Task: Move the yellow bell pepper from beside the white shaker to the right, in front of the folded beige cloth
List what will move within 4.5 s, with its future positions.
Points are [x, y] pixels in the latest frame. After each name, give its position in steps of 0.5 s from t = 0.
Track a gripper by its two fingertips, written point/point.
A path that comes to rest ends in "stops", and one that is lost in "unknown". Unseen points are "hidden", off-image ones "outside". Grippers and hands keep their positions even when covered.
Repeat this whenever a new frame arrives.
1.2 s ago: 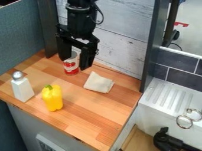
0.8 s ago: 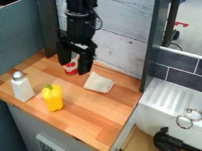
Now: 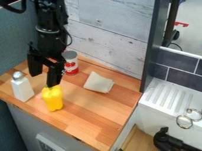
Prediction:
yellow bell pepper: [53, 98] [53, 98] [53, 98] [53, 98] [53, 96] [83, 90] [100, 100] [101, 103] [102, 106] [103, 108]
black robot gripper: [37, 75]/[52, 86] [37, 82]/[53, 92] [38, 88]/[51, 96] [41, 91]/[49, 94] [43, 91]/[47, 93] [73, 83]/[77, 85] [90, 93]/[95, 94] [91, 90]/[99, 94] [92, 87]/[104, 93] [92, 84]/[107, 93]

